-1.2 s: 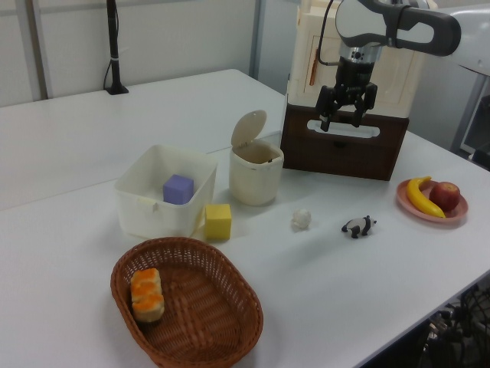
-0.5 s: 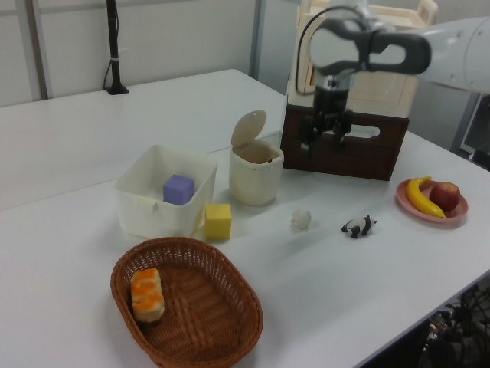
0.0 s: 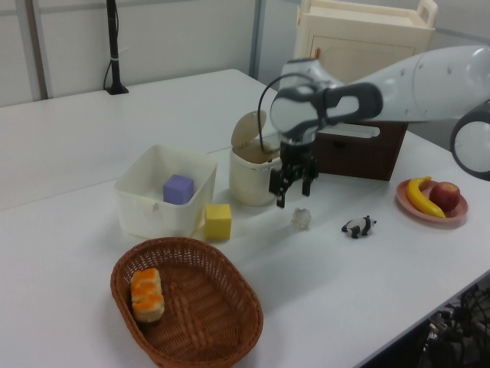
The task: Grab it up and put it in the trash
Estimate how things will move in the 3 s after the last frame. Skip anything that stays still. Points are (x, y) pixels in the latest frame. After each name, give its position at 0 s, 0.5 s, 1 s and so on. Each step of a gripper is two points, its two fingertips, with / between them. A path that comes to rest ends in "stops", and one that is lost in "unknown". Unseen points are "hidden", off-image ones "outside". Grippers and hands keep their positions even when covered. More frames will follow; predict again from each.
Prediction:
white crumpled paper ball: (302, 219) (301, 221) (300, 222) (302, 207) (301, 176) (288, 149) hidden
gripper: (306, 195)/(282, 206) (301, 210)/(282, 224) (293, 218)/(291, 219) (292, 211)/(292, 211) (293, 167)/(293, 167) (277, 137)/(277, 137) (265, 132)/(251, 134)

